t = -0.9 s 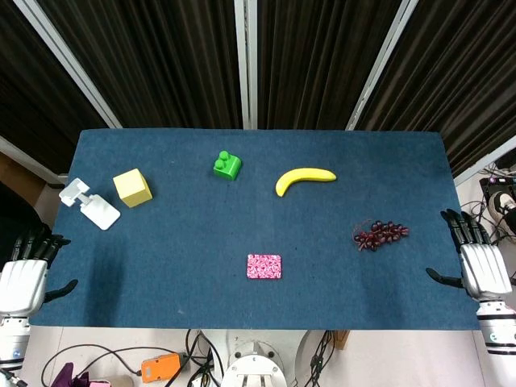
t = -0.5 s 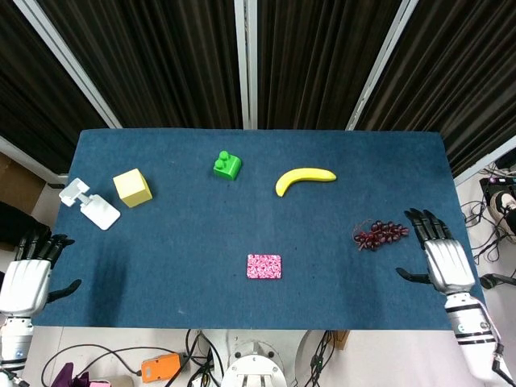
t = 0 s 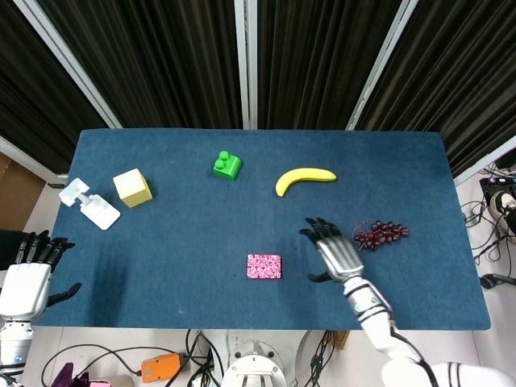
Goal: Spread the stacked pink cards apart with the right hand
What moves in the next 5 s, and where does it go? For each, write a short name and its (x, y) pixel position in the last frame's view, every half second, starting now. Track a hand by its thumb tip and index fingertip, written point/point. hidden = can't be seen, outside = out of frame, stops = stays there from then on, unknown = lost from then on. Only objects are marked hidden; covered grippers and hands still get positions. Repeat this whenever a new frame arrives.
pink patterned card: (264, 266) (264, 266) (264, 266) (264, 267) (264, 266) (275, 251) (295, 230) (300, 229) stops
right robot hand: (308, 276)/(300, 231) (271, 285)/(260, 248) (267, 283)/(259, 250) (265, 281)/(259, 252) (265, 280)/(260, 251) (276, 265)/(271, 236) (296, 245)/(292, 216) (302, 242)/(297, 213) (293, 262)/(284, 231) (276, 279)/(267, 250) (271, 281)/(263, 253)

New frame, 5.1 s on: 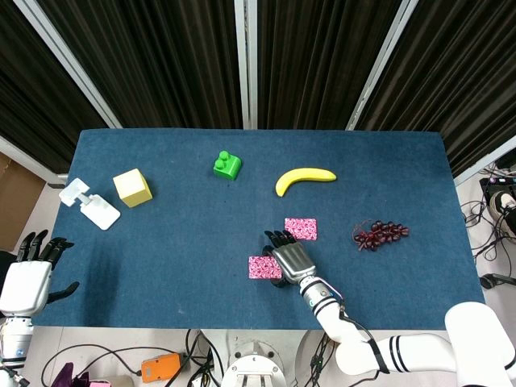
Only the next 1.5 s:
pink patterned card: (265, 268) (264, 267) (291, 261) (315, 264)
right robot hand: (271, 281)/(263, 253) (270, 280)/(263, 252) (297, 275)/(291, 245) (322, 279)/(314, 247)

